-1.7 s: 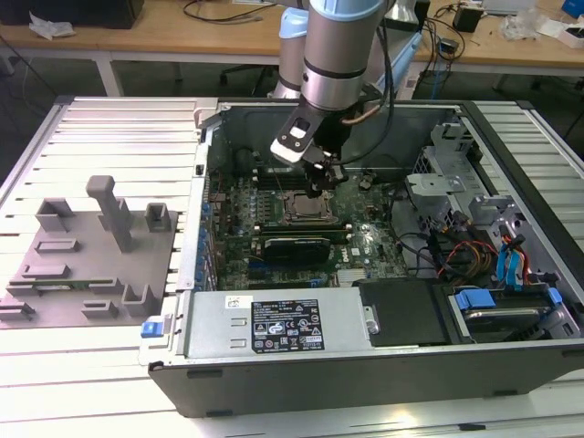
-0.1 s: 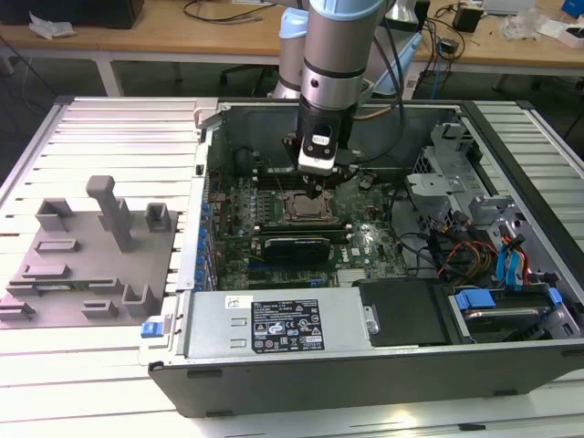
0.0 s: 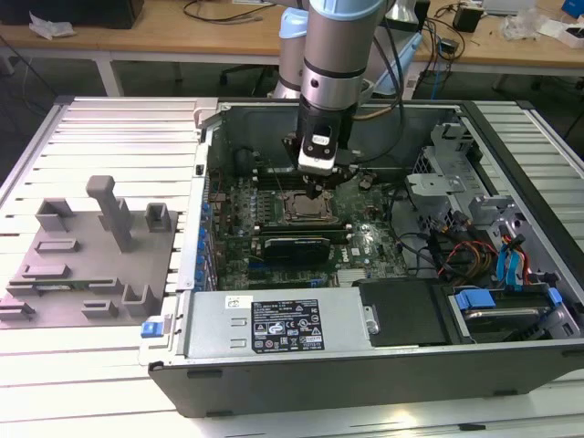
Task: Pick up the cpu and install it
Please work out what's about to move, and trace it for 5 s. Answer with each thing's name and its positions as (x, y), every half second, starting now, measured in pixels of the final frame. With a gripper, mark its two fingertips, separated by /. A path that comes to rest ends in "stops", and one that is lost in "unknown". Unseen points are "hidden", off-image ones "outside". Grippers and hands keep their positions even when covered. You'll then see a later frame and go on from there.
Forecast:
gripper: (313, 197)/(313, 197) (313, 197)/(313, 197) (314, 197)/(313, 197) (314, 198)/(313, 197) (314, 198)/(314, 198) (314, 198)/(314, 198) (316, 199)/(315, 199) (316, 199)/(315, 199) (303, 202)/(303, 202) (300, 203)/(300, 203) (309, 203)/(308, 203)

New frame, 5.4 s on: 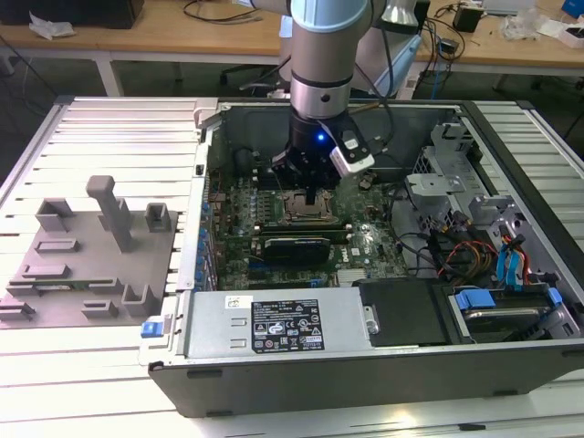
gripper: (310, 203)/(309, 203) (310, 202)/(310, 202) (310, 202)/(310, 202) (310, 202)/(310, 202) (311, 197)/(310, 197) (312, 184)/(312, 184) (313, 178)/(313, 178) (305, 178)/(305, 178) (283, 179)/(283, 179) (269, 179)/(268, 179) (262, 170)/(262, 170)

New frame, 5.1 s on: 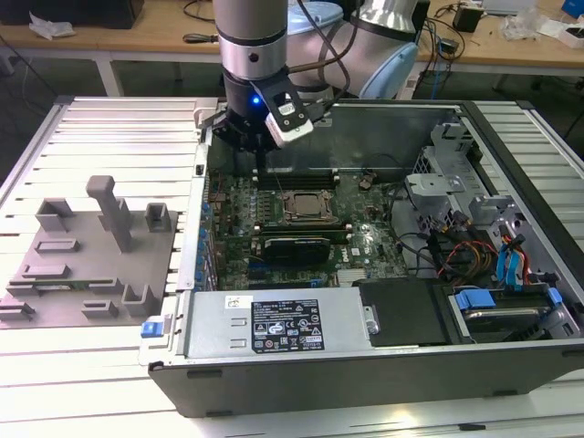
thin metal socket lever: (277, 181) (277, 181) (277, 181) (277, 181) (285, 180) (292, 179) (302, 183) stops
gripper: (262, 168)/(262, 168) (261, 170)/(261, 170) (261, 173)/(261, 173) (262, 172)/(262, 172) (270, 171)/(270, 171) (288, 171)/(287, 171) (293, 171)/(293, 171) (294, 174)/(294, 174) (296, 178)/(296, 178) (300, 181)/(300, 181) (302, 182)/(302, 182)

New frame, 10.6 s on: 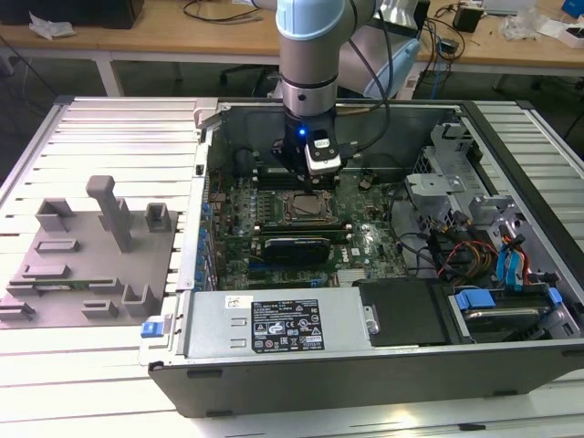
gripper: (310, 191)/(310, 191) (310, 191)/(310, 191) (311, 190)/(310, 190) (311, 184)/(311, 184) (313, 192)/(312, 192) (314, 202)/(314, 202) (315, 203)/(315, 203) (317, 209)/(317, 209) (318, 215)/(318, 215) (319, 210)/(318, 210) (319, 208)/(319, 208)

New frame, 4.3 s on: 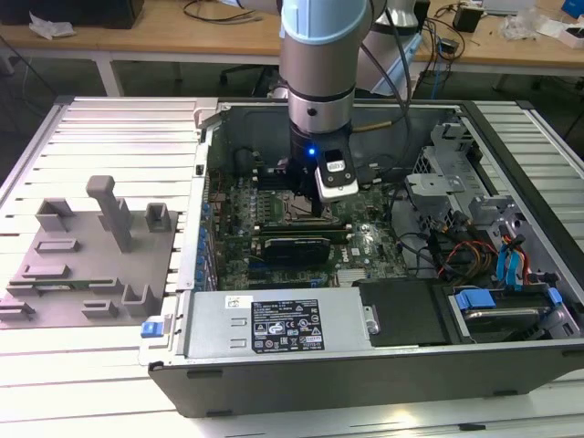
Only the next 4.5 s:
gripper: (318, 213)/(318, 213) (320, 209)/(319, 209) (318, 206)/(318, 206) (317, 201)/(317, 201) (316, 198)/(316, 198) (311, 199)/(311, 199) (311, 199)/(311, 199) (311, 199)/(311, 199) (311, 205)/(311, 205) (311, 207)/(311, 207)

